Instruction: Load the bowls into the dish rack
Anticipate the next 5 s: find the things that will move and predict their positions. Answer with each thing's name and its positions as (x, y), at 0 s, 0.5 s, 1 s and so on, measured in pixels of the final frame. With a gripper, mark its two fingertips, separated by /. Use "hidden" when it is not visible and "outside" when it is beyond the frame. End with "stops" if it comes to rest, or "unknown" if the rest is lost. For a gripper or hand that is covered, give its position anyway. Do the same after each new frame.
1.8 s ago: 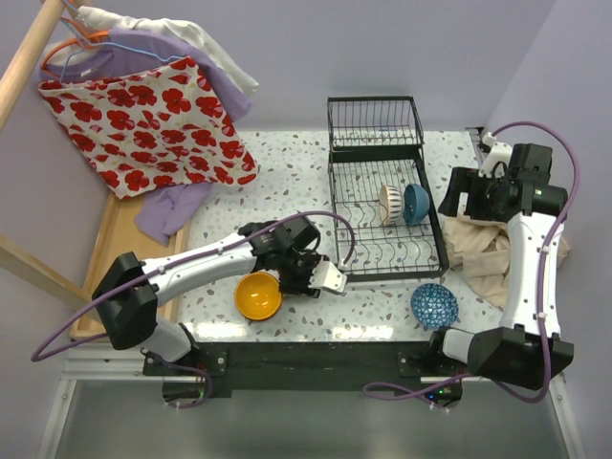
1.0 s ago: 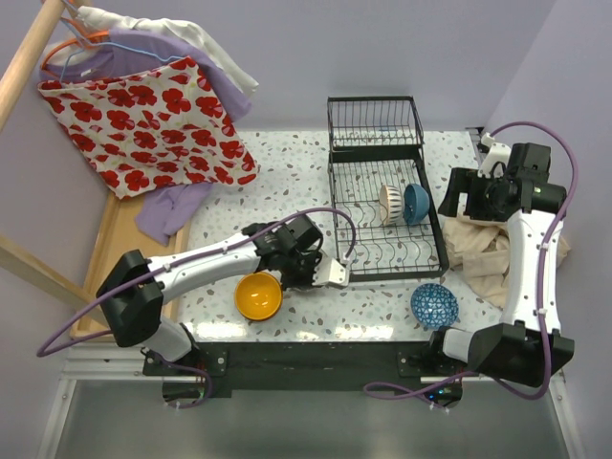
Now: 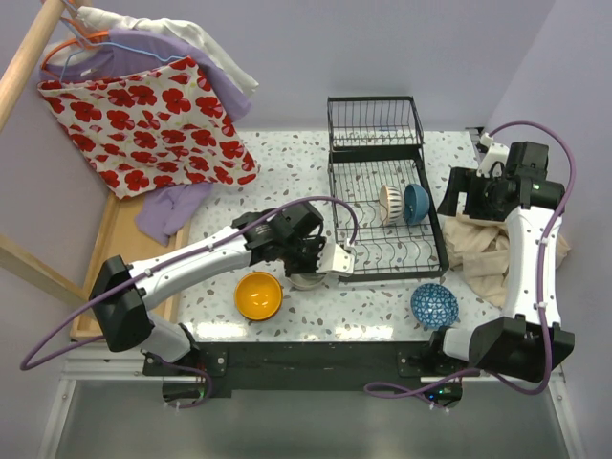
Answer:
pale green bowl: (307, 263) (309, 252) (300, 215) hidden hidden (299, 212) (299, 211) (298, 208) (318, 202) (354, 193) (369, 194)
beige bowl with white inside: (306, 271) (303, 271) (300, 242) (308, 270) (314, 263) (310, 267) stops
robot's left gripper: (314, 270)/(314, 270) (310, 252)/(310, 252) (303, 215)/(303, 215) (304, 212)/(304, 216) (301, 213)/(301, 228) (307, 184)/(310, 203) (305, 205)/(307, 219) (303, 222)/(303, 223) (309, 204)/(309, 205) (355, 189)/(356, 190) (367, 187)/(367, 187)
robot's right gripper: (439, 210)/(470, 213) (438, 210)/(469, 214) (439, 211)/(470, 215) (439, 211)/(469, 216) (438, 211)/(469, 216) (440, 211)/(470, 216) (440, 211)/(470, 215) (440, 211)/(470, 215) (440, 213)/(471, 217) (446, 220)/(478, 222) (456, 228)/(491, 228)

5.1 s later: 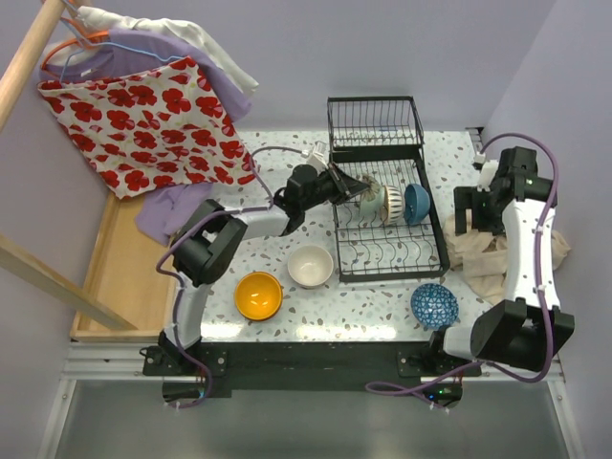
beige bowl with white inside: (310, 267) (310, 267) (310, 267) (310, 267) (310, 267) hidden hidden hidden (323, 223) (346, 206) (355, 198)
robot's left gripper: (368, 187)/(369, 186) (374, 191)/(374, 190) (360, 199)/(367, 191) (328, 186)/(344, 182) (329, 242)/(330, 267) (322, 270)/(320, 294) (315, 279)/(315, 283) (311, 271)/(311, 271) (319, 236)/(319, 236) (345, 218)/(345, 218) (347, 194)/(347, 194)
robot's right gripper: (458, 233)/(493, 233) (460, 240)/(495, 239) (456, 240)/(490, 240) (453, 232)/(487, 232) (444, 224)/(477, 224) (440, 229)/(473, 228) (439, 230)/(472, 230) (439, 225)/(472, 226) (441, 220)/(473, 221) (448, 222)/(481, 222) (456, 221)/(490, 221)

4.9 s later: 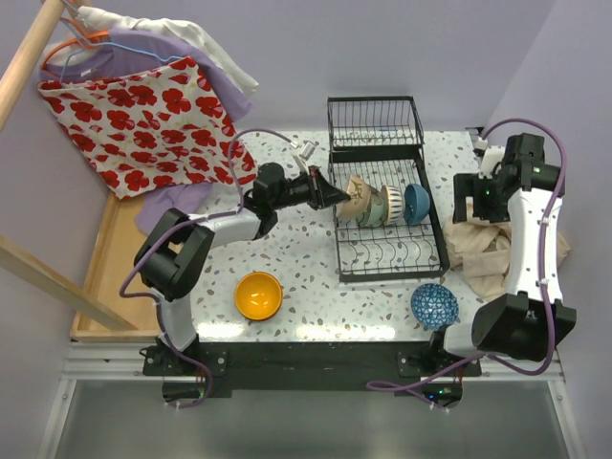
beige bowl with white inside: (356, 197) (352, 203) stops
blue patterned bowl with red and white outside: (434, 306) (434, 306) (434, 306) (434, 306) (434, 306) (434, 306) (426, 310) (415, 316) (414, 317) (414, 317) (418, 314)
robot's left gripper: (350, 197)/(350, 197) (347, 196)/(347, 196) (344, 201)/(344, 200) (332, 203)/(341, 195) (314, 207)/(325, 211) (306, 223)/(308, 227) (299, 215)/(301, 221) (309, 221)/(311, 237) (370, 287)/(358, 306) (405, 326)/(391, 338) (413, 327)/(405, 335)
robot's right gripper: (455, 221)/(490, 220) (455, 223)/(490, 223) (454, 227)/(488, 227) (453, 230)/(487, 230) (454, 266)/(475, 260) (464, 299)/(464, 299) (442, 296)/(442, 296) (427, 284)/(428, 283) (447, 213)/(476, 206) (450, 211)/(483, 208) (450, 216)/(483, 213)

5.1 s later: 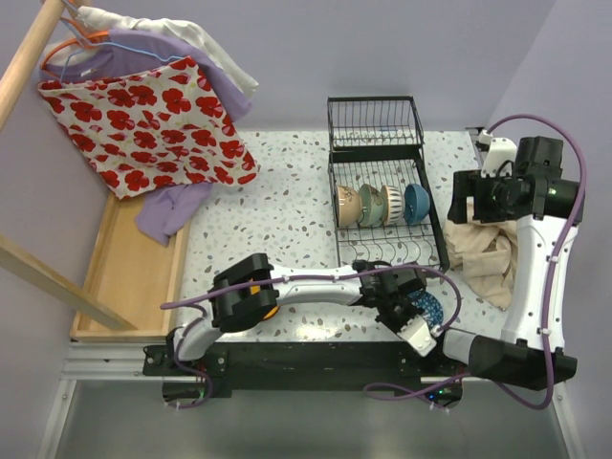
blue patterned bowl with red and white outside: (420, 313) (413, 308) (421, 241) (432, 235) (438, 243) (440, 248) (436, 241) (432, 235) (436, 238) (436, 244) (434, 246)
robot's left gripper: (407, 331)/(406, 332) (400, 327)/(400, 327) (414, 258)/(414, 258) (439, 236)/(439, 236) (439, 235)/(439, 235) (437, 233)/(437, 233) (434, 229)/(434, 229) (425, 220)/(425, 220) (432, 225)/(432, 225) (432, 232)/(432, 232) (429, 235)/(430, 234)
robot's right gripper: (450, 215)/(482, 213) (446, 213)/(478, 210) (464, 191)/(499, 190) (475, 190)/(514, 193) (469, 198)/(506, 202) (464, 209)/(499, 212) (461, 216)/(496, 220) stops

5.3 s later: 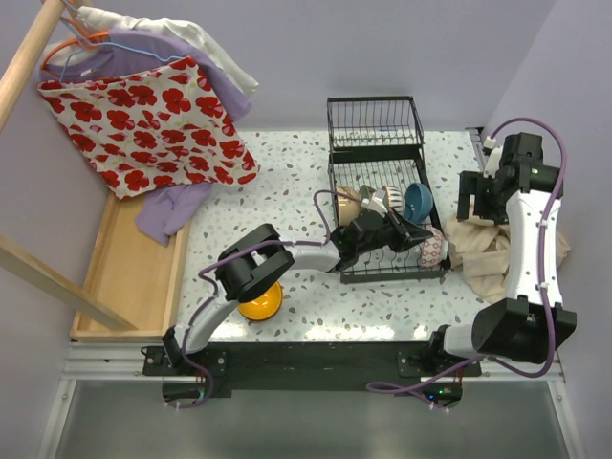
robot's left gripper: (429, 234)/(430, 234) (424, 229)/(424, 228) (414, 226)/(420, 220) (406, 239)/(413, 234) (396, 229)/(404, 238) (316, 255)/(317, 272) (257, 281)/(255, 303) (273, 291)/(272, 313) (278, 294)/(279, 316) (275, 299)/(276, 317) (266, 304)/(266, 309)
robot's right gripper: (460, 219)/(495, 222) (460, 218)/(494, 221) (460, 218)/(494, 221) (460, 219)/(495, 222) (458, 219)/(493, 221) (438, 232)/(470, 231) (437, 230)/(469, 228) (436, 233)/(468, 230) (438, 236)/(470, 232) stops

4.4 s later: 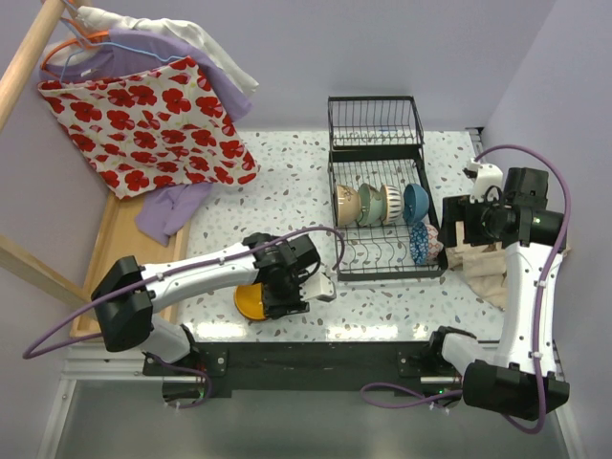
yellow-orange bowl: (258, 296) (254, 289) (262, 280) (258, 275) hidden (374, 257) (404, 244) (417, 237) (421, 236) (413, 235) (410, 233)
robot's left gripper: (276, 299)/(277, 318) (267, 303)/(268, 310) (265, 301)/(265, 302) (259, 293)/(259, 293) (283, 258)/(283, 259) (364, 262)/(364, 263) (401, 256)/(401, 256) (414, 232)/(414, 232) (415, 232)/(415, 232) (405, 231)/(405, 231) (403, 231)/(403, 231)
robot's right gripper: (439, 237)/(472, 232) (439, 239)/(471, 235) (438, 240)/(470, 236) (437, 240)/(468, 236) (434, 231)/(465, 228) (444, 217)/(477, 217) (455, 214)/(490, 215) (457, 216)/(493, 218) stops

